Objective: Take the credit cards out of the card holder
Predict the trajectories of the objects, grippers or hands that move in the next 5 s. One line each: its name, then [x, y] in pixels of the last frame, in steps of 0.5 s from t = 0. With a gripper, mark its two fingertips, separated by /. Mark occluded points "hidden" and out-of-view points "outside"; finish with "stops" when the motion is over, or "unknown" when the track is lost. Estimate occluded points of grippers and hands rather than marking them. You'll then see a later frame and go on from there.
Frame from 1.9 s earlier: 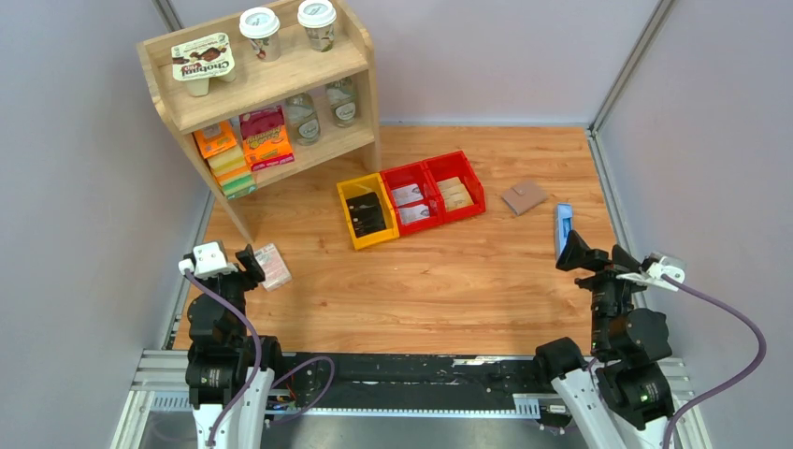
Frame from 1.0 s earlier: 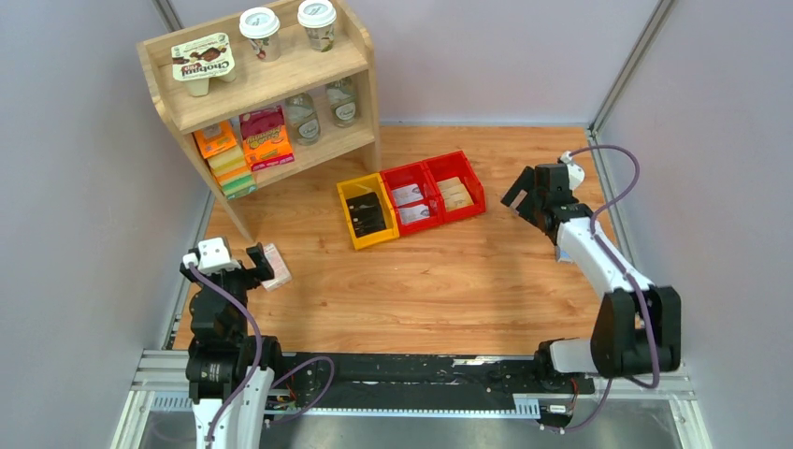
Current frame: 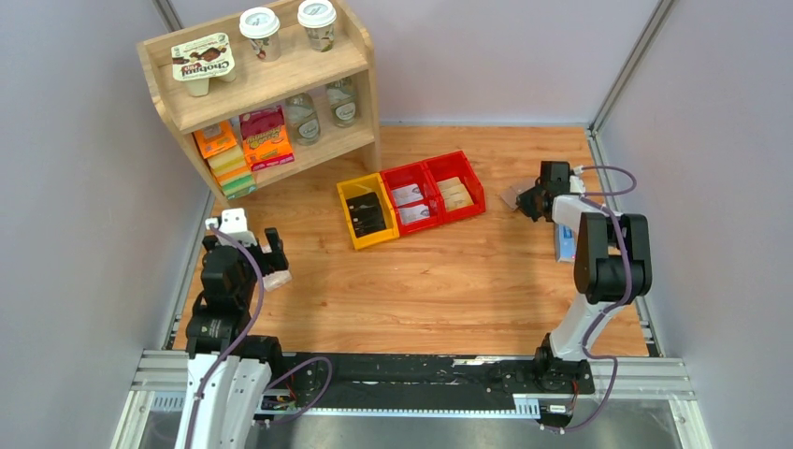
brown card holder: [523, 195] [491, 230] [438, 271] [421, 283] [419, 284] [418, 284] [418, 285] [418, 285] [424, 285] stops
robot's left gripper: [243, 245]/[280, 240] [310, 241]/[341, 240] [374, 255]/[407, 262] [390, 267]/[419, 272] [407, 271]/[424, 275] [410, 279]/[421, 283] [414, 283]/[414, 283] [393, 284]/[393, 284] [394, 289]/[394, 289] [398, 289]/[398, 289] [388, 291]/[388, 291]
robot's right gripper: [520, 204]/[520, 204] [500, 239]/[500, 239] [441, 289]/[441, 289] [432, 277]/[444, 281] [431, 277]/[438, 280] [427, 278]/[432, 281] [427, 279]/[429, 280] [429, 279]/[430, 279] [419, 261]/[446, 260] [412, 284]/[445, 273] [418, 276]/[451, 265]

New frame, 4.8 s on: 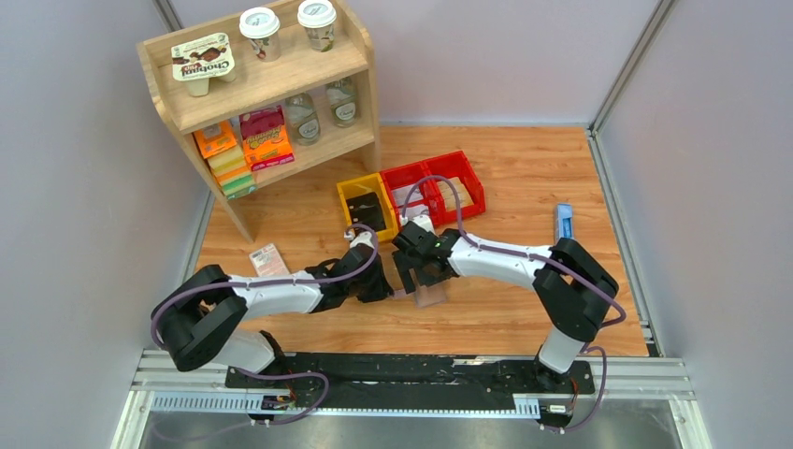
brown card holder: [429, 285] [421, 287] [417, 285] [416, 284] [398, 287] [383, 290] stops
robot's left gripper: [392, 291]/[392, 291] [374, 297]/[374, 297] [373, 289]/[373, 289] [407, 261]/[407, 261] [352, 294]/[352, 294] [340, 306]/[340, 306] [340, 308]/[340, 308] [340, 305]/[340, 305] [334, 292]/[338, 291] [341, 284]/[345, 282] [359, 290]/[362, 289]
robot's right gripper: [415, 285]/[447, 272] [445, 268]/[480, 263] [440, 277]/[473, 271] [436, 256]/[469, 251] [418, 272]/[436, 270] [401, 282]/[418, 280] [389, 286]/[402, 284] [375, 294]/[388, 291] [358, 305]/[371, 302] [365, 307]/[366, 307] [369, 305]/[369, 305]

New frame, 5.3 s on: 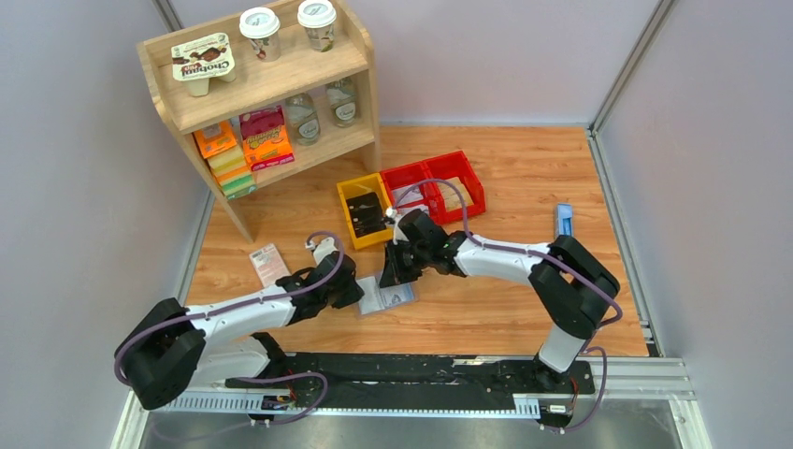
robot's left gripper: [361, 292]/[362, 292] [357, 288]/[365, 285] [377, 281]/[386, 276] [377, 286]/[387, 281] [381, 284]/[388, 280] [384, 284]/[389, 281] [384, 283]/[384, 283] [382, 283]/[382, 283] [375, 285]/[375, 285] [365, 285]/[365, 285] [362, 289]/[365, 286]
robot's right gripper: [381, 284]/[382, 284] [397, 285]/[398, 285] [398, 285]/[399, 285] [400, 285]/[401, 285] [405, 284]/[406, 283] [404, 284]/[405, 283] [403, 283]/[405, 283] stops

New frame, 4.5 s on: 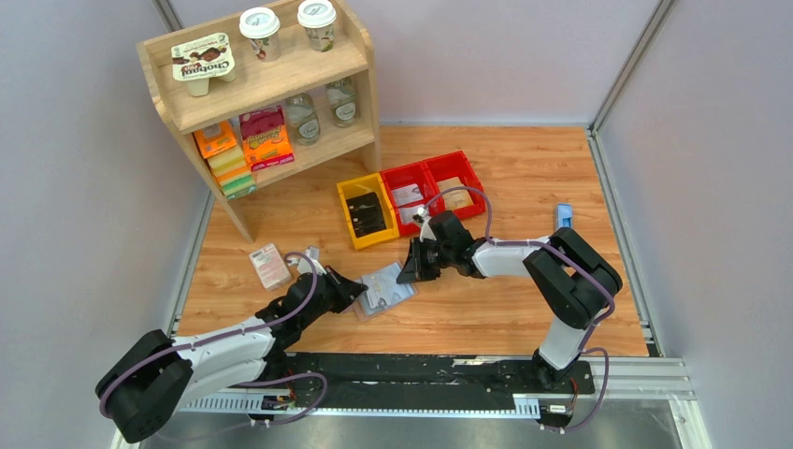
white credit card: [380, 291] [380, 293] [379, 294] [378, 294] [373, 294] [364, 294] [371, 261] [387, 221] [400, 205] [409, 201] [421, 214]
robot's left gripper: [365, 285]/[365, 285] [362, 289]/[365, 286] [362, 290]/[368, 285] [369, 286]/[369, 286] [360, 288]/[360, 288] [351, 290]/[351, 290] [357, 255]/[357, 255] [380, 212]/[380, 212] [390, 206]/[390, 206] [388, 207]/[389, 204] [381, 200]/[392, 204]
robot's right gripper: [399, 280]/[400, 280] [399, 280]/[399, 280] [398, 280]/[399, 280] [398, 280]/[399, 280] [399, 279]/[400, 279] [404, 276]/[409, 276] [398, 244]/[417, 247] [397, 232]/[408, 238] [397, 220]/[403, 224] [408, 215]/[408, 215] [429, 227]/[429, 227]

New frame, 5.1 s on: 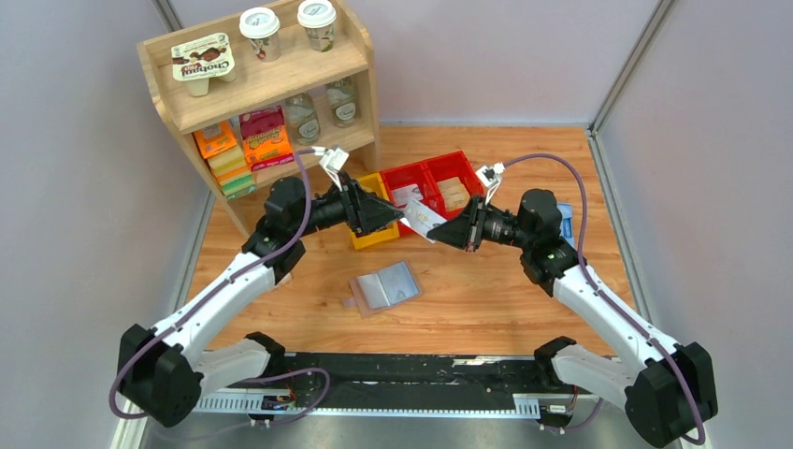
white credit card: [423, 220] [423, 224] [415, 212] [407, 194] [406, 185] [410, 191] [414, 201] [416, 202] [412, 199] [407, 195] [406, 195]
robot's left gripper: [393, 205]/[403, 212] [408, 230]/[408, 231] [403, 212]/[403, 212] [396, 195]/[396, 195] [405, 182]/[405, 182] [412, 200]/[412, 200] [413, 208]/[413, 208] [417, 213]/[421, 211] [404, 205]/[415, 201] [391, 250]/[395, 250] [374, 283]/[375, 283]
robot's right gripper: [427, 233]/[427, 233] [426, 241]/[426, 241] [431, 235]/[448, 229] [461, 223]/[489, 226] [475, 223]/[507, 226] [476, 225]/[508, 226] [474, 228]/[505, 228] [474, 228]/[505, 229] [472, 231]/[503, 231] [442, 254]/[469, 249] [402, 277]/[426, 270]

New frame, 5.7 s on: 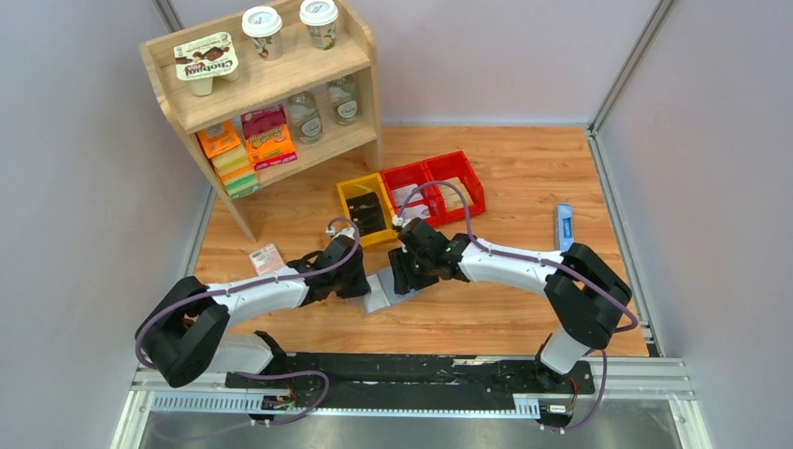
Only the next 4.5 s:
robot's left gripper: [369, 290]/[369, 290] [370, 290]/[370, 290] [370, 290]/[370, 290] [370, 290]/[370, 290] [371, 290]/[371, 290] [360, 297]/[360, 297] [342, 291]/[343, 290] [354, 278]/[358, 276] [377, 284]/[385, 281] [378, 288]/[385, 285]
robot's right gripper: [396, 291]/[411, 285] [394, 295]/[407, 290] [394, 292]/[410, 286] [393, 295]/[407, 290] [384, 299]/[398, 292] [363, 302]/[376, 294] [354, 311]/[367, 302] [372, 269]/[386, 261] [400, 279]/[409, 276] [400, 284]/[404, 282]

